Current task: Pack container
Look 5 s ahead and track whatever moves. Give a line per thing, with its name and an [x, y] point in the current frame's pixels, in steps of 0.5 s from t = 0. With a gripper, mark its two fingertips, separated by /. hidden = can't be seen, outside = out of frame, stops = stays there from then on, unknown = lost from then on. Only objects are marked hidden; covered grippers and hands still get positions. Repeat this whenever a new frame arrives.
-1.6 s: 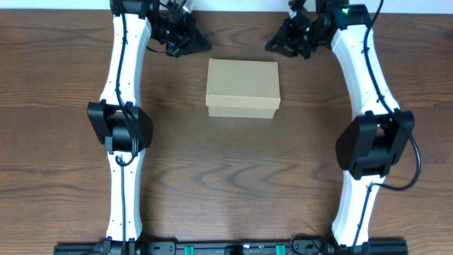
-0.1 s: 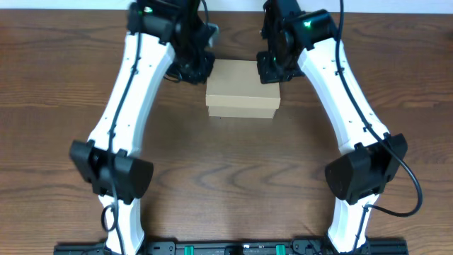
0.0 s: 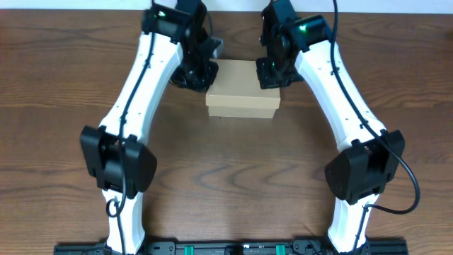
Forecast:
robot's left gripper: [205, 90]/[206, 90] [206, 106]/[207, 107] [206, 105]/[206, 105] [141, 59]/[151, 62] [71, 57]/[115, 58] stops
robot's right gripper: [270, 84]/[270, 84] [270, 103]/[270, 103] [269, 98]/[269, 98] [317, 34]/[321, 34] [362, 22]/[411, 30] [363, 29]/[412, 38] [363, 29]/[412, 38] [363, 34]/[411, 42] [366, 37]/[416, 44] [345, 114]/[388, 120] [327, 145]/[363, 148]

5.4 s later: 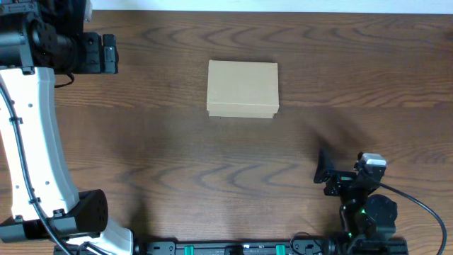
robot's left gripper: [71, 57]/[115, 58] [71, 57]/[115, 58] [71, 57]/[115, 58] [71, 57]/[115, 58] [69, 81]/[116, 83] [41, 54]/[99, 57] [78, 117]/[125, 117] [91, 134]/[133, 133] [96, 135]/[137, 135] [105, 144]/[143, 145] [104, 145]/[142, 145]

